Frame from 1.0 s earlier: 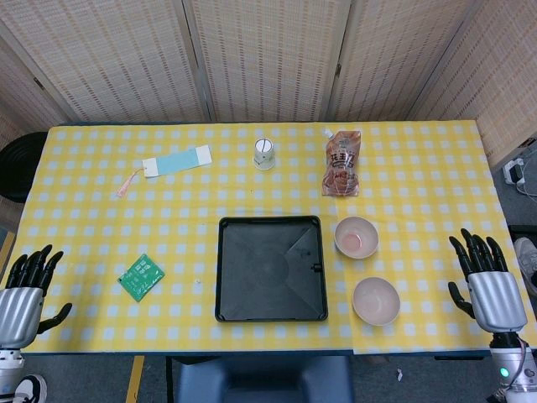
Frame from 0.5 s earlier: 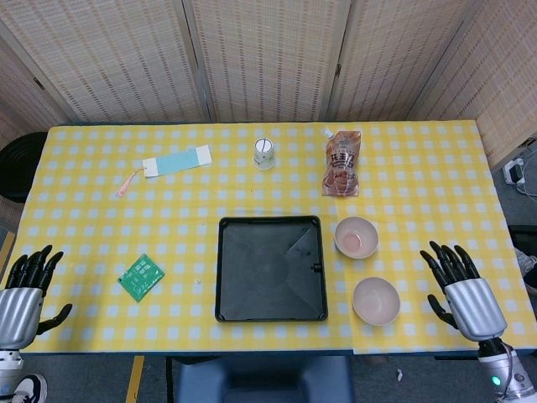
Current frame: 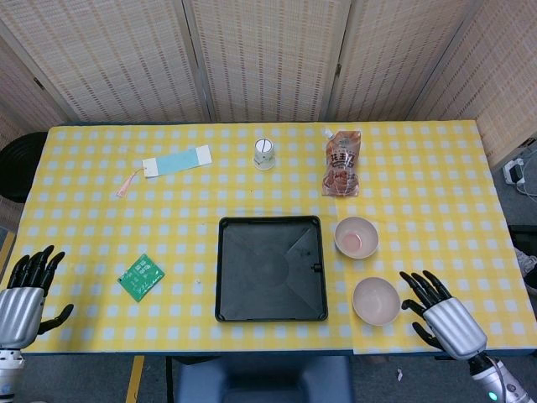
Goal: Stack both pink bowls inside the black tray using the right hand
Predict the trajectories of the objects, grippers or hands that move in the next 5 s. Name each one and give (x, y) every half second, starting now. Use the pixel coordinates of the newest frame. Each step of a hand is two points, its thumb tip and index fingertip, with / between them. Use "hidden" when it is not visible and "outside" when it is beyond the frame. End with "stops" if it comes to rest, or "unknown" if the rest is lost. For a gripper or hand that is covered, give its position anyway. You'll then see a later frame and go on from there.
pale pink bowl: (376, 301) (376, 301) (375, 300) (370, 295) (341, 276) (296, 265) (276, 261) stops
left robot hand: (71, 306)/(63, 254) (65, 304)/(55, 251) (67, 306)/(58, 252) (67, 305)/(57, 252) (66, 305)/(55, 251) (63, 303)/(51, 250) (61, 302)/(48, 249) (65, 304)/(54, 251) (70, 305)/(61, 252) stops
right robot hand: (415, 323)/(403, 306) (401, 327)/(389, 312) (394, 323)/(389, 315) (386, 319)/(383, 313) (359, 298)/(355, 292) (309, 279)/(305, 275) (287, 273)/(277, 265) (328, 271)/(311, 249) (373, 266)/(359, 241) (375, 261)/(364, 243) (366, 259)/(362, 250)

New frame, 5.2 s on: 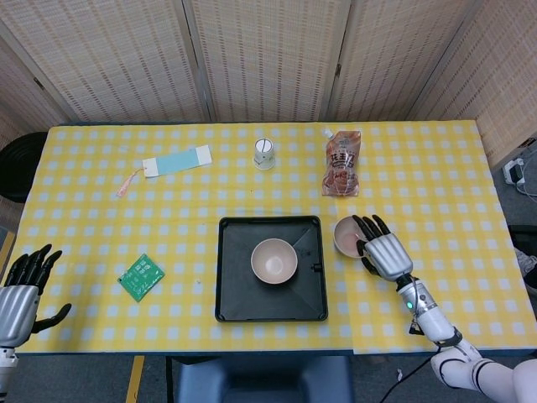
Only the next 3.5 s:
pink bowl with glossy darker bottom: (355, 237) (341, 238) (297, 246) (275, 252) (273, 256) stops
left robot hand: (69, 305)/(60, 251) (71, 305)/(62, 252) (68, 305)/(59, 251) (59, 303)/(44, 249) (59, 304)/(45, 249) (60, 304)/(47, 249) (61, 304)/(48, 250) (63, 306)/(51, 251)
right robot hand: (362, 258)/(361, 254) (354, 259)/(352, 254) (316, 267)/(312, 262) (293, 271)/(289, 267) (290, 274)/(286, 270) (292, 274)/(285, 269) (326, 277)/(316, 262) (408, 288)/(399, 247)

